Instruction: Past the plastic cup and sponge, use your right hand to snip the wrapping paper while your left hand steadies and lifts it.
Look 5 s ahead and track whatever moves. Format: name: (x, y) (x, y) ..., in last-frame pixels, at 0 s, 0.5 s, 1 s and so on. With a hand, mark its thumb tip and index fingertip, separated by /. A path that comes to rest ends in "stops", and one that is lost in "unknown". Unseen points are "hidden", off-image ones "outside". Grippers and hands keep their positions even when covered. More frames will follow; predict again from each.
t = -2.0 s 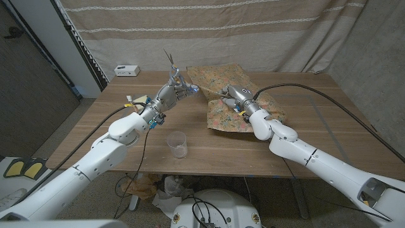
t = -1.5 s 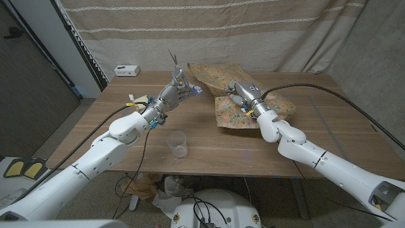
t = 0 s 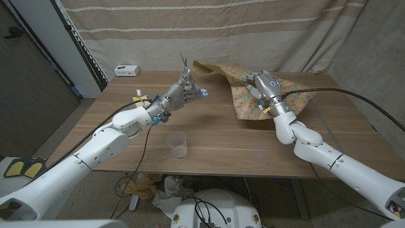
blue-handled scissors: (188, 75) (190, 75) (193, 76) (198, 78) (203, 80) (203, 80) (204, 80) (206, 82) (209, 83) (212, 85) (214, 86)
floral wrapping paper: (254, 89) (258, 88) (259, 86) (259, 84) (261, 85) (262, 84) (269, 83) (271, 81) (276, 78) stops
left robot hand: (187, 69)/(206, 92) (189, 69)/(206, 93) (192, 71)/(207, 95) (197, 72)/(211, 97) (201, 73)/(214, 98) (201, 73)/(215, 99) (202, 74)/(216, 99) (204, 75)/(217, 101) (207, 77)/(219, 103) (210, 78)/(221, 103) (212, 78)/(222, 105)
right robot hand: (247, 84)/(244, 78) (250, 81)/(246, 75) (253, 78)/(249, 72) (256, 77)/(252, 71) (255, 79)/(251, 72) (256, 80)/(251, 75) (258, 82)/(252, 77) (261, 79)/(255, 74) (263, 75)/(258, 70) (263, 73)/(257, 69) (260, 74)/(254, 70)

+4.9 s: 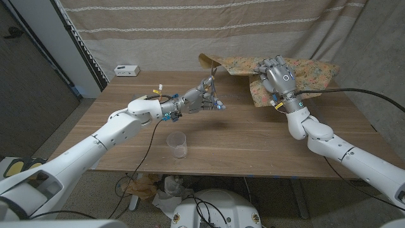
floral wrapping paper: (275, 77) (273, 77) (272, 76) (269, 76) (267, 75) stops
left robot hand: (211, 78)/(222, 104) (213, 79)/(223, 105) (214, 79)/(223, 106) (214, 79)/(224, 106) (215, 80)/(225, 107) (216, 81)/(226, 109) (217, 83)/(226, 110) (218, 85)/(226, 110) (218, 87)/(227, 111) (220, 90)/(227, 112) (221, 93)/(228, 113)
right robot hand: (261, 74)/(254, 70) (259, 75)/(253, 70) (258, 75)/(252, 70) (256, 75)/(249, 70) (254, 76)/(247, 71) (253, 76)/(246, 71) stops

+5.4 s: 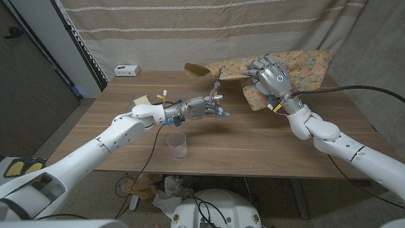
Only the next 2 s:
blue-handled scissors: (215, 94) (214, 93) (211, 91) (207, 90) (204, 88)
left robot hand: (222, 97)/(228, 113) (221, 97)/(227, 113) (218, 97)/(225, 112) (215, 96)/(222, 111) (211, 94)/(220, 109)

